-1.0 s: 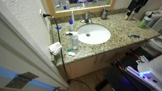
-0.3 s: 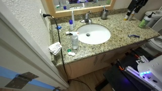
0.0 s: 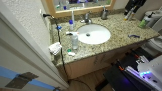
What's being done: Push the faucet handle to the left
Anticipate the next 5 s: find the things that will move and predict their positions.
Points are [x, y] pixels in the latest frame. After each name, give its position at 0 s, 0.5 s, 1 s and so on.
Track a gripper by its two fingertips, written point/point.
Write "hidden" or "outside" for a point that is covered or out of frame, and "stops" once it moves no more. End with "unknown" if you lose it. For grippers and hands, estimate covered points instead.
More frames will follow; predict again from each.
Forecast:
gripper: [134, 12]/[126, 14] [117, 10]/[109, 10] [114, 12]/[106, 12] [104, 8]/[97, 8] [101, 14]/[95, 14] [98, 15]/[91, 15] [96, 14]/[89, 13] [94, 13]/[87, 13] [92, 13]/[88, 13] [91, 13]/[89, 13] [90, 13]/[88, 13]

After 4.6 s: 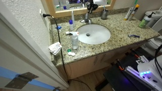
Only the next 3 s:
gripper: [91, 13]/[89, 13] [90, 14]/[88, 14] [87, 13]/[85, 13] [87, 13]/[85, 13] [87, 10]/[86, 9] outside [96, 2]/outside

